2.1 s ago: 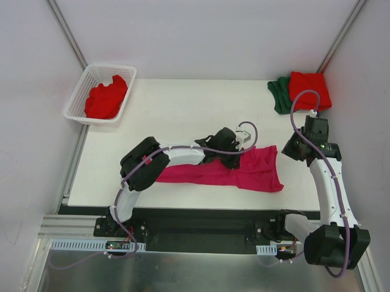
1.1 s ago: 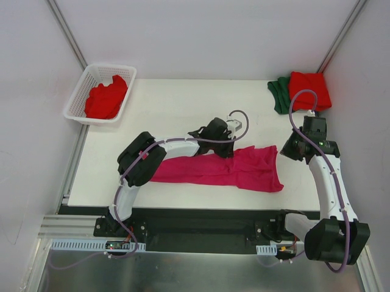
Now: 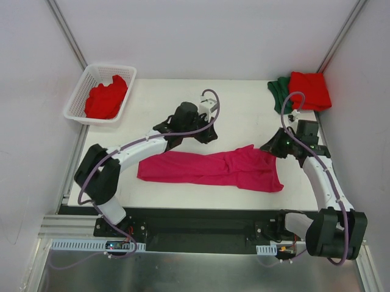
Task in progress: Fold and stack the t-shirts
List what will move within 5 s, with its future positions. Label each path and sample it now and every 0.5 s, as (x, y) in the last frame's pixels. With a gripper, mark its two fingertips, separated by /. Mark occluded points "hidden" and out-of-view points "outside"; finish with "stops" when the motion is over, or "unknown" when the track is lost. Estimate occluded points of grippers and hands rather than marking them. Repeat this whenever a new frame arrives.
robot's left gripper: (217, 136)/(218, 136) (208, 142)/(208, 142) (206, 142)/(206, 142) (205, 141)/(205, 141) (222, 151)/(222, 151) (243, 165)/(243, 165) (239, 174)/(239, 174) (241, 171)/(241, 171) (235, 139)/(235, 139) (191, 125)/(192, 125) (181, 138)/(181, 138)
robot's right gripper: (260, 148)/(260, 148) (236, 148)/(236, 148) (231, 152)/(231, 152) (232, 149)/(232, 149) (253, 124)/(253, 124) (257, 132)/(257, 132) (258, 133)/(258, 133) (259, 134)/(259, 134) (256, 149)/(256, 149) (244, 175)/(244, 175) (240, 188)/(240, 188)

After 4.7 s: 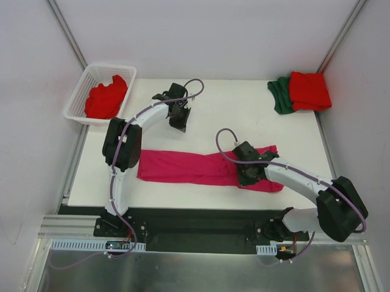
pink t-shirt: (219, 169) (219, 169) (215, 169) (209, 169) (206, 168) stops
robot's left gripper: (185, 131)/(185, 131) (181, 138)/(181, 138) (179, 146)/(179, 146) (175, 162)/(175, 162) (171, 173)/(171, 173) (182, 194)/(182, 194) (186, 200)/(186, 200) (192, 198)/(193, 198) (196, 155)/(196, 155) (207, 151)/(208, 152) (208, 138)/(208, 138)
robot's right gripper: (242, 185)/(242, 185) (239, 186)/(239, 186) (235, 180)/(235, 180) (235, 174)/(235, 174) (231, 157)/(231, 157) (225, 149)/(225, 149) (221, 148)/(221, 148) (219, 145)/(219, 145) (253, 121)/(253, 121) (259, 135)/(259, 135) (262, 135)/(262, 135)

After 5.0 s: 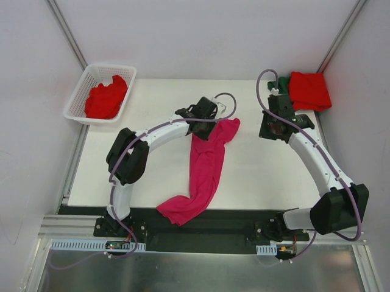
pink t-shirt: (204, 167) (204, 167) (199, 161) (190, 152) (188, 148) (188, 148) (188, 148) (188, 148) (188, 145) (190, 140) (190, 140)
robot's left gripper: (207, 138)/(208, 138) (205, 138)/(205, 139) (202, 126)/(203, 126) (182, 115)/(183, 115) (184, 113)/(185, 114) (188, 93)/(192, 94) (193, 135)/(193, 135) (191, 141)/(192, 141) (189, 141)/(190, 141) (192, 133)/(192, 133) (187, 131)/(187, 131)
robot's right gripper: (263, 135)/(263, 135) (268, 134)/(268, 134) (269, 134)/(269, 134) (269, 135)/(269, 135) (269, 136)/(269, 136) (265, 143)/(265, 143) (263, 146)/(263, 146) (263, 147)/(263, 147) (262, 147)/(262, 147) stops

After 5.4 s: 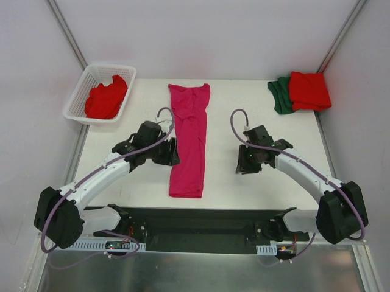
robot's left gripper: (171, 159)/(180, 160) (164, 176)/(177, 176) (163, 187)/(175, 186) (165, 185)/(177, 184) (168, 184)/(179, 183) (173, 185)/(182, 185) (172, 188)/(180, 188) (173, 191)/(176, 191) (175, 192)/(176, 192) (176, 192)/(177, 192) (177, 180)/(178, 180)
robot's right gripper: (237, 172)/(242, 172) (223, 181)/(236, 182) (207, 186)/(220, 187) (193, 190)/(205, 193) (193, 191)/(203, 193) (196, 191)/(203, 193) (196, 191)/(202, 193) (198, 191)/(200, 192) (200, 193)/(200, 193) (206, 196)/(206, 196) (207, 185)/(207, 185)

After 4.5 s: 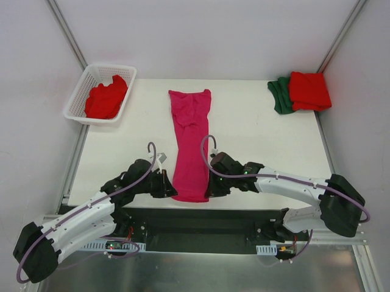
pink t-shirt: (191, 144) (192, 138) (192, 131) (192, 128) (192, 126) (192, 123) stops
robot's left gripper: (176, 192)/(177, 192) (177, 179)/(178, 179) (182, 157)/(183, 157) (179, 137)/(179, 137) (179, 127)/(179, 127) (178, 122)/(179, 122) (177, 122)/(178, 122) (175, 119)/(179, 119) (160, 112)/(177, 110) (185, 125)/(185, 125) (196, 135)/(196, 135)
robot's right gripper: (206, 196)/(206, 196) (208, 184)/(208, 184) (212, 159)/(212, 159) (208, 139)/(208, 139) (208, 129)/(208, 129) (208, 124)/(208, 124) (207, 123)/(207, 123) (207, 120)/(211, 121) (214, 117)/(222, 118) (221, 123)/(230, 124) (224, 128)/(233, 129)

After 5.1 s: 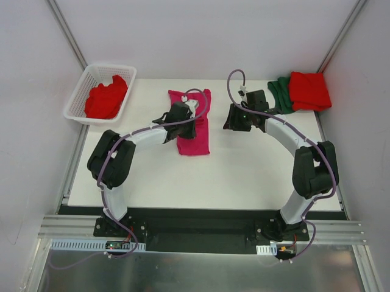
robot's left gripper: (196, 134)/(196, 134) (195, 127)/(195, 127) (188, 119)/(188, 119) (190, 109)/(190, 109) (179, 110)/(179, 110) (181, 123)/(182, 123) (176, 119)/(177, 119) (179, 113)/(180, 113) (167, 153)/(175, 153) stops
robot's right gripper: (224, 128)/(233, 129) (224, 128)/(233, 129) (224, 129)/(233, 130) (224, 130)/(233, 131) (225, 137)/(233, 138) (225, 139)/(234, 139) (226, 140)/(235, 141) (222, 142)/(232, 142) (212, 148)/(225, 150) (205, 154)/(216, 156) (200, 149)/(210, 151)

